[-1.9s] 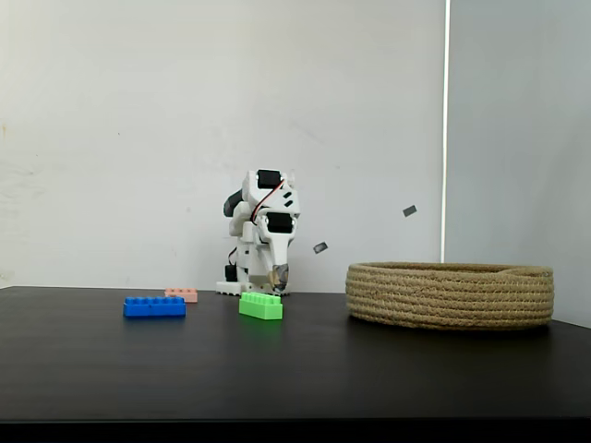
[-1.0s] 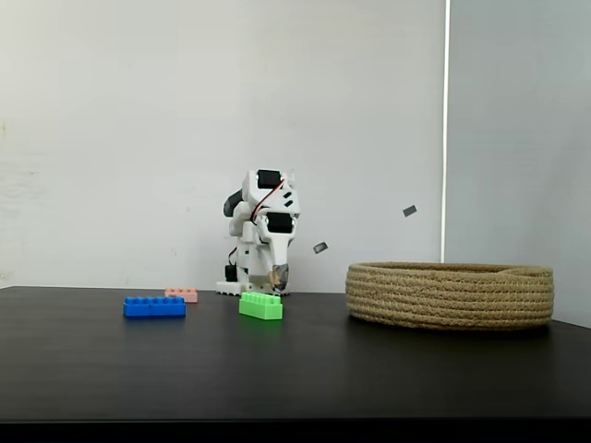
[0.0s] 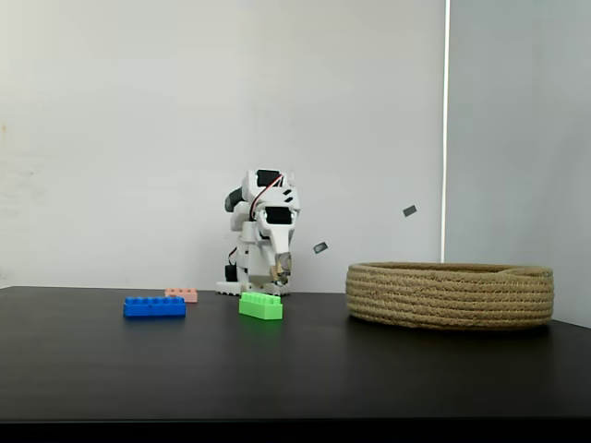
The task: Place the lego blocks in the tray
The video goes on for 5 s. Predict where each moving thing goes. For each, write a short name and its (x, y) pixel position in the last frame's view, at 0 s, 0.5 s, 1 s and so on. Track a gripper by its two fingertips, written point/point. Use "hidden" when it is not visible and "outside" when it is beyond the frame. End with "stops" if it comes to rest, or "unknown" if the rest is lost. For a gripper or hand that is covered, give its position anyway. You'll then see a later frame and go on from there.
pink lego block: (181, 295) (181, 295) (181, 295) (181, 295) (182, 285) (192, 234) (273, 181) (360, 197) (384, 239) (387, 248) hidden
gripper: (287, 290)/(276, 290) (266, 271)/(241, 272) (212, 277)/(174, 274) (196, 300)/(159, 297) (189, 312)/(166, 309) (186, 274)/(173, 273) (283, 151)/(268, 153) (376, 197)/(361, 200) (405, 251)/(375, 257) (400, 257)/(351, 274) (412, 243)/(374, 271)

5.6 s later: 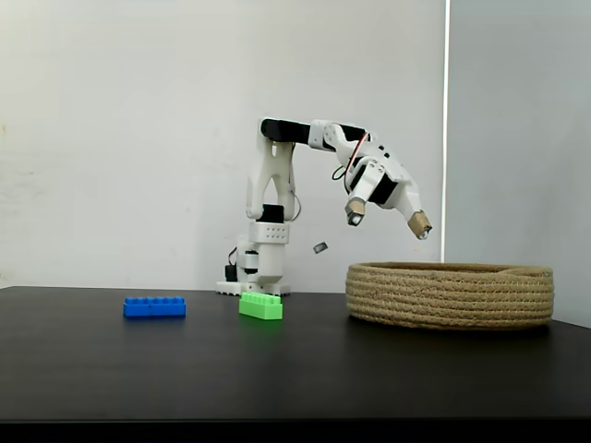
green lego block: (260, 306) (260, 306) (260, 306) (260, 306) (263, 306) (261, 300) (248, 285) (255, 241) (329, 168) (392, 199) hidden
gripper: (427, 233)/(385, 292) (395, 246)/(336, 295) (267, 273)/(225, 304) (288, 294)/(244, 318) (289, 321)/(247, 336) (284, 329)/(266, 335) (265, 320)/(253, 325) (251, 250)/(238, 257) (353, 153)/(338, 164) (421, 215)/(405, 223) (460, 244)/(416, 267)

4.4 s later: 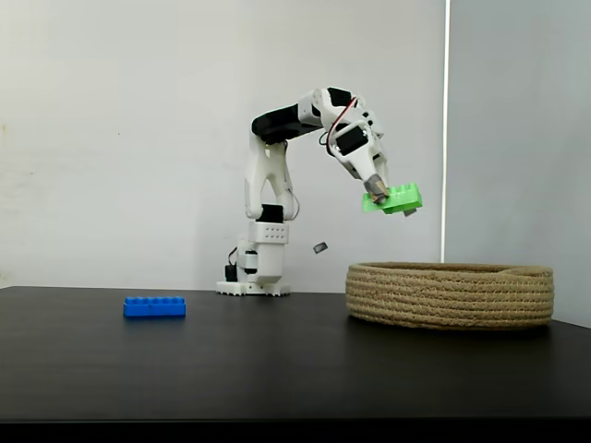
blue lego block: (154, 306) (154, 306) (154, 306) (154, 306) (154, 306) (154, 306) (154, 306) (158, 305) (161, 304) (248, 221) (386, 237)
gripper: (404, 208)/(389, 217) (459, 241)/(429, 257) (419, 256)/(353, 282) (251, 258)/(180, 266) (176, 294)/(101, 291) (172, 318)/(93, 313) (174, 328)/(109, 324) (175, 332)/(134, 329) (175, 331)/(159, 330) (264, 235)/(248, 236) (401, 246)/(386, 249)

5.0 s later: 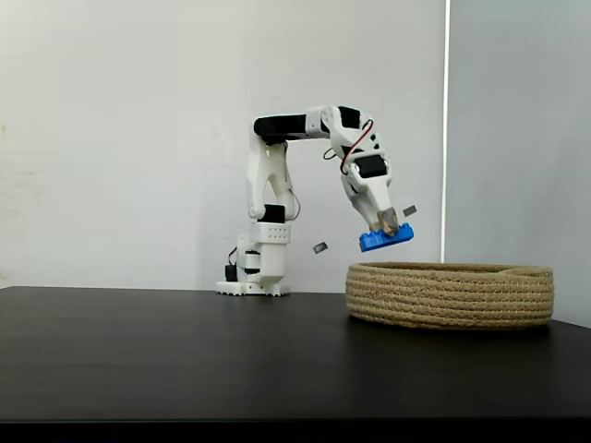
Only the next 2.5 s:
gripper: (401, 246)/(386, 249) (444, 251)/(413, 262) (425, 259)/(380, 271) (332, 232)/(332, 232) (290, 281)/(290, 281) (290, 279)/(290, 279)

